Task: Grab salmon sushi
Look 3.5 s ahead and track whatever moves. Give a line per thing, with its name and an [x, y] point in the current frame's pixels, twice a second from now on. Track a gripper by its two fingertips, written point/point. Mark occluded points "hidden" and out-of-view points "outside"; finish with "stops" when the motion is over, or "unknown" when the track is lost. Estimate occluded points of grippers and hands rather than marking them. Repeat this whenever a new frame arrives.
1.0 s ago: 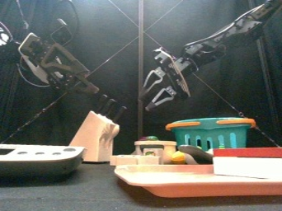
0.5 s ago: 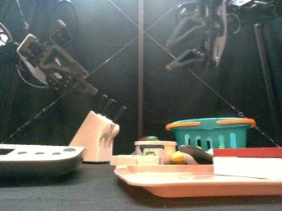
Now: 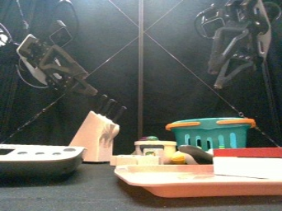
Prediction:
right gripper: [211, 74]/[217, 88] [249, 112]/[247, 111] [254, 127]/[251, 124] [259, 142]/[256, 137] [262, 154]/[259, 148] [260, 157]/[258, 151] [260, 159]/[257, 152] [259, 160]/[256, 153]

